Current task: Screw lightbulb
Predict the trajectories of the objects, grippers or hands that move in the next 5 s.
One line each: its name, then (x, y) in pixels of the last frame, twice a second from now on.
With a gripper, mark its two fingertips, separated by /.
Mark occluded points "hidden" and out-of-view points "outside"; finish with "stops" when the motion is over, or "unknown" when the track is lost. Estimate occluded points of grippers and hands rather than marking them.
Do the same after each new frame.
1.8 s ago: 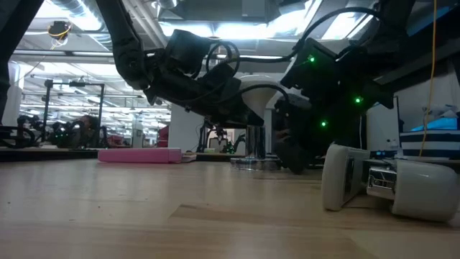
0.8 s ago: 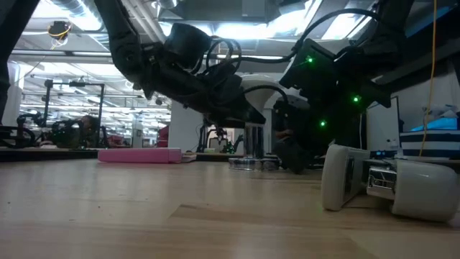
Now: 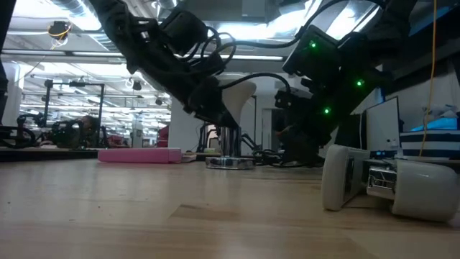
white light bulb: (232, 97) (225, 98) (224, 98) (215, 98) (207, 98) (201, 98) (209, 98) (213, 98) (216, 96) (226, 87) (229, 82)
chrome lamp socket base: (230, 150) (222, 150) (223, 150) (214, 150) (207, 149) (204, 147) (207, 150) (211, 150) (213, 151) (222, 151) (224, 152)
coiled black power cord: (280, 159) (270, 159) (270, 159) (262, 159) (256, 159) (253, 158) (233, 157) (222, 156) (218, 156) (225, 157) (233, 157)
robot's left gripper: (226, 131)/(232, 131) (219, 130)/(228, 134) (223, 124)/(233, 123) (206, 133)/(213, 132) (201, 139)/(209, 138) (191, 137)/(205, 136) (193, 140)/(206, 139) (201, 136)/(212, 134) (200, 134)/(212, 130) (210, 134)/(212, 127) (211, 127)/(213, 119)
robot's right gripper: (284, 160)/(285, 160) (284, 161)/(284, 161) (284, 161)/(284, 160) (283, 160)/(284, 160) (283, 161)/(283, 161) (283, 162)/(283, 161) (282, 164)/(283, 163) (282, 166)/(282, 165) (280, 164)/(281, 163) (244, 142)/(244, 141) (240, 165)/(240, 164)

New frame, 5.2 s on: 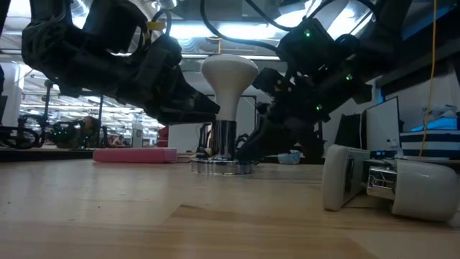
coiled black power cord: (234, 158) (236, 158) (237, 158) (240, 158) (242, 158) stops
robot's left gripper: (211, 126)/(213, 120) (213, 123)/(217, 110) (210, 124)/(217, 104) (187, 144)/(196, 129) (171, 160)/(180, 151) (175, 156)/(183, 146) (165, 77)/(162, 50) (128, 68)/(121, 40) (132, 79)/(125, 57) (132, 79)/(125, 57) (130, 82)/(123, 60)
robot's right gripper: (241, 167)/(241, 166) (244, 170)/(243, 169) (244, 171)/(244, 170) (245, 171)/(244, 171) (236, 160)/(236, 159) (249, 123)/(248, 123) (283, 61)/(283, 61) (284, 55)/(283, 55) stops

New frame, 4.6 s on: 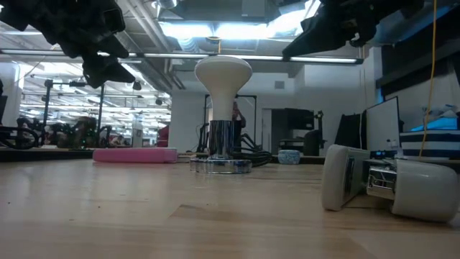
robot's left gripper: (132, 79)/(125, 57) (130, 82)/(123, 60) (130, 82)/(123, 60) (130, 82)/(123, 60) (130, 82)/(123, 60) (130, 82)/(123, 60) (130, 82)/(123, 60) (137, 73)/(129, 51) (137, 76)/(129, 56) (146, 89)/(141, 73) (162, 109)/(158, 96)
robot's right gripper: (284, 55)/(283, 55) (284, 55)/(283, 55) (284, 55)/(283, 55) (284, 55)/(283, 55) (284, 55)/(283, 55) (284, 55)/(283, 55) (284, 55)/(283, 55) (281, 52)/(281, 52) (275, 81)/(275, 81) (274, 107)/(274, 107) (264, 95)/(264, 95)

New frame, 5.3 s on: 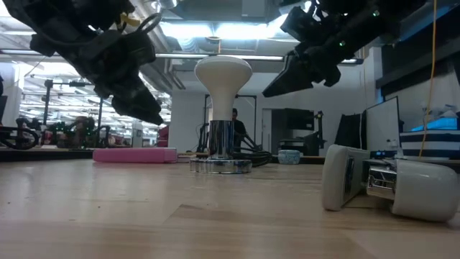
white light bulb: (223, 83) (223, 83) (223, 83) (222, 83) (221, 82) (220, 82) (218, 82) (216, 81) (215, 81) (214, 81) (211, 80)
chrome lamp socket base: (221, 151) (221, 151) (221, 151) (220, 151) (219, 151) (218, 151) (216, 151) (214, 151) (213, 151) (212, 151) (209, 150)
robot's left gripper: (160, 122)/(157, 111) (177, 101)/(174, 86) (175, 116)/(173, 103) (193, 119)/(191, 108) (192, 120)/(191, 109) (193, 119)/(192, 108) (192, 120)/(192, 107) (193, 119)/(192, 107) (193, 119)/(192, 107) stops
robot's right gripper: (264, 96)/(264, 95) (264, 94)/(263, 94) (241, 103)/(242, 104) (232, 119)/(236, 118) (242, 100)/(236, 104) (260, 91)/(259, 95) (226, 104)/(227, 108) (207, 112)/(211, 116) (207, 111)/(211, 115) (201, 104)/(206, 108) (189, 110)/(193, 112)

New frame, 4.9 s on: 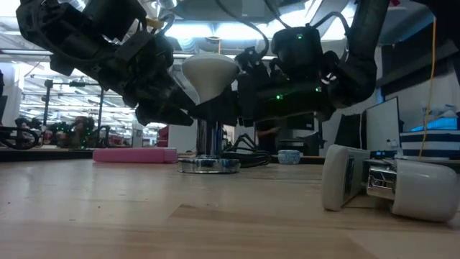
white light bulb: (211, 81) (211, 80) (211, 76) (212, 68) (210, 67) (213, 70) (214, 74) (215, 79) (219, 81) stops
chrome lamp socket base: (209, 150) (208, 150) (207, 146) (203, 137) (208, 137) (211, 141) (213, 145) (215, 150) stops
robot's left gripper: (191, 121)/(192, 107) (189, 125)/(189, 112) (166, 151)/(169, 142) (163, 154)/(166, 145) (179, 132)/(178, 126) (179, 165)/(181, 165) (176, 170)/(176, 169) (174, 172)/(175, 171) (174, 172)/(176, 170) (179, 167)/(181, 165) (194, 150)/(195, 148)
robot's right gripper: (189, 113)/(195, 117) (189, 111)/(193, 113) (189, 102)/(192, 104) (188, 91)/(191, 94) (188, 92)/(191, 95) (187, 89)/(190, 92) (188, 102)/(191, 105) (189, 99)/(191, 104) (211, 104)/(210, 108) (211, 116)/(213, 119) (211, 115)/(213, 118)

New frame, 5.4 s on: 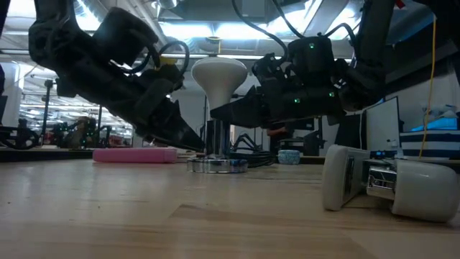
coiled black power cord: (247, 158) (247, 158) (247, 158) (248, 158) (254, 158) (264, 158) (270, 159) (275, 160) (280, 161) (281, 162) (287, 164)
robot's left gripper: (200, 148)/(202, 146) (200, 149)/(202, 147) (198, 150)/(199, 147) (192, 157)/(193, 154) (191, 160)/(194, 159) (193, 159)/(196, 158) (192, 152)/(197, 153) (192, 146)/(194, 142) (183, 137)/(184, 131) (194, 159)/(197, 155) (192, 160)/(196, 159)

